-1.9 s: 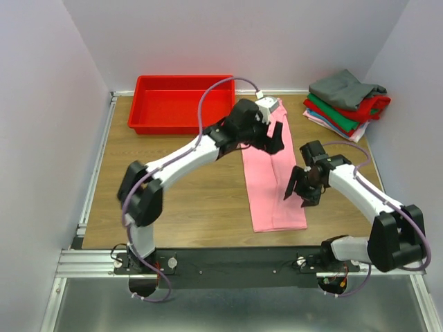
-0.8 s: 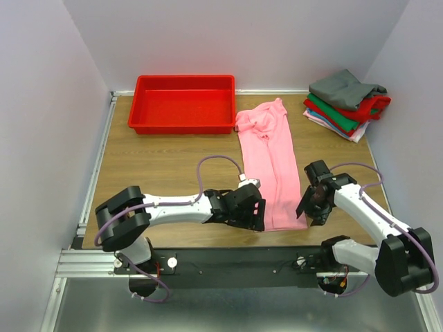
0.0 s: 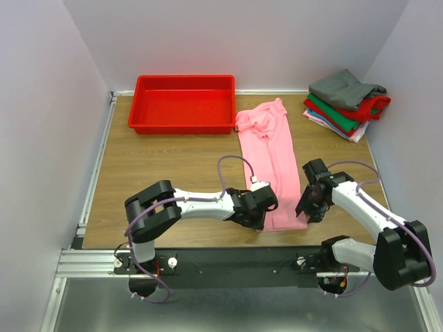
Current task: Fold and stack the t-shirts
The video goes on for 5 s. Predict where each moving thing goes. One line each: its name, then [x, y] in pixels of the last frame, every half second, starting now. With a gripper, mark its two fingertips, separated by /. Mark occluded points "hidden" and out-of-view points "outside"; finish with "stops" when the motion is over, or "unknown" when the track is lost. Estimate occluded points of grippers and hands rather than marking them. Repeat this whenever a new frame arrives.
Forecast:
pink t-shirt: [271, 167] [271, 168] [267, 169] [267, 169] [266, 169] [265, 169] [266, 170] [266, 174] stops
robot's left gripper: [256, 227]/[262, 229] [256, 229]/[256, 229] [246, 231]/[246, 231] [245, 230]/[245, 230] [245, 230]/[245, 230] [247, 229]/[247, 229] [253, 239]/[253, 239] [260, 254]/[260, 254] [256, 232]/[256, 232] [251, 213]/[251, 213] [246, 202]/[246, 202]
robot's right gripper: [298, 215]/[308, 221] [297, 215]/[306, 220] [294, 222]/[303, 226] [290, 229]/[299, 233] [288, 235]/[292, 237] [287, 227]/[287, 227] [293, 219]/[293, 219] [297, 219]/[297, 219] [294, 208]/[294, 208] [289, 193]/[289, 193] [288, 188]/[288, 188]

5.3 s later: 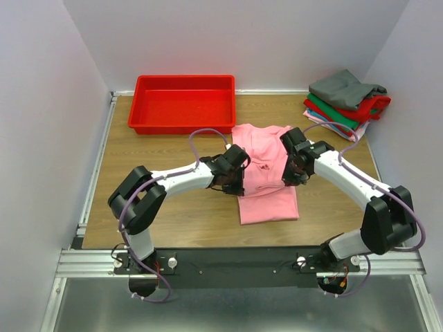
pink t-shirt: [267, 174] [267, 172] [267, 172] [267, 172] [267, 172] [267, 172] [267, 172] [267, 172] [266, 172] [265, 175] [266, 183]
robot's left gripper: [243, 194]/[243, 194] [246, 185]/[246, 185] [234, 177]/[254, 178] [233, 188]/[254, 190] [241, 217]/[262, 219] [234, 223]/[255, 223] [236, 221]/[255, 222] [240, 219]/[252, 220] [249, 218]/[249, 218] [255, 213]/[255, 213] [258, 228]/[258, 228]
robot's right gripper: [287, 184]/[287, 184] [288, 180]/[288, 180] [278, 165]/[293, 169] [280, 174]/[296, 178] [287, 202]/[302, 207] [290, 210]/[302, 214] [294, 214]/[298, 215] [296, 214]/[296, 214] [296, 213]/[296, 213] [298, 196]/[298, 196] [305, 198]/[305, 198]

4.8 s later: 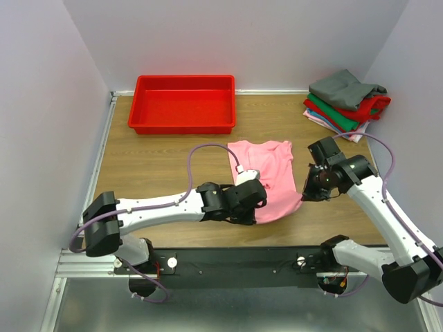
pink t-shirt: [266, 181] [266, 186] [266, 190] [265, 189] [262, 183] [261, 174] [263, 165] [263, 163] [263, 163] [261, 164] [258, 164]
robot's left gripper: [254, 221]/[254, 221] [260, 235]/[260, 235] [254, 215]/[254, 215] [243, 195]/[243, 195] [234, 177]/[234, 177] [235, 150]/[235, 150] [228, 147]/[246, 147] [220, 160]/[239, 161] [226, 151]/[242, 152] [229, 156]/[241, 157] [238, 160]/[250, 161]
robot's right gripper: [303, 199]/[303, 199] [304, 196]/[304, 196] [298, 183]/[298, 183] [290, 168]/[290, 168] [283, 157]/[283, 157] [286, 149]/[286, 149] [287, 139]/[307, 149] [285, 165]/[303, 175] [282, 163]/[299, 173] [275, 161]/[290, 170] [267, 159]/[278, 165]

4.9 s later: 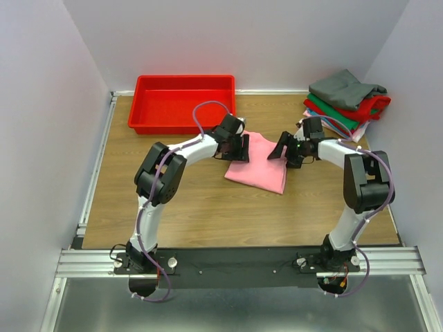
pink t-shirt: [259, 164] [257, 166] [255, 164] [265, 150] [279, 122] [305, 80] [331, 56] [348, 58] [349, 79] [349, 86] [348, 90]
robot's left gripper: [237, 160]/[249, 161] [242, 160]/[254, 160] [242, 160]/[258, 161] [214, 147]/[233, 147] [210, 156]/[228, 157] [210, 163]/[228, 162] [212, 160]/[230, 158] [212, 161]/[231, 158] [212, 163]/[230, 161] [211, 164]/[229, 162] [202, 143]/[222, 141]
robot's right gripper: [268, 158]/[280, 165] [260, 161]/[271, 167] [260, 167]/[260, 167] [273, 147]/[273, 147] [282, 117]/[282, 117] [310, 75]/[310, 75] [337, 50]/[337, 50] [354, 58]/[354, 58] [360, 81]/[360, 81] [360, 98]/[360, 98] [357, 89]/[375, 102]

